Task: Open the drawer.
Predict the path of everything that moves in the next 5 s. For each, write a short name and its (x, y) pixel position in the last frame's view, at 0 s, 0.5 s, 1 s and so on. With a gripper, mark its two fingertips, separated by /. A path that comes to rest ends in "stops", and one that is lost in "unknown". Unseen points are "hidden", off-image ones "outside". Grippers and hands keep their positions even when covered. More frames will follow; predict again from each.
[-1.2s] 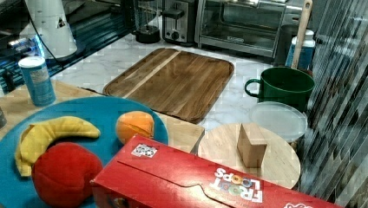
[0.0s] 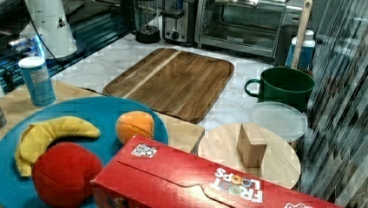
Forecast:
wooden drawer with black handle: (97, 137) (97, 137) (97, 137) (97, 137) (97, 137) (97, 137) (97, 137) (97, 137) (98, 136) (112, 123) (125, 111)
robot gripper: outside outside (164, 43)/(185, 33) (159, 61)/(180, 50) (153, 79)/(175, 67) (135, 102)/(156, 89) (128, 111)/(151, 99) (126, 112)/(151, 99) (129, 113)/(154, 100) (145, 102)/(165, 91) (161, 92)/(176, 83)

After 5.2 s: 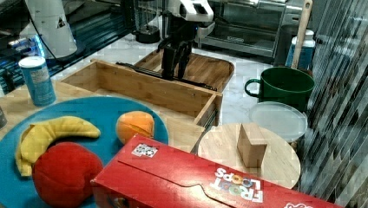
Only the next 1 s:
wooden drawer with black handle: (130, 106) (135, 102) (140, 98)
robot gripper: (167, 88)/(180, 79) (170, 85)/(184, 76) (174, 82)/(189, 74)

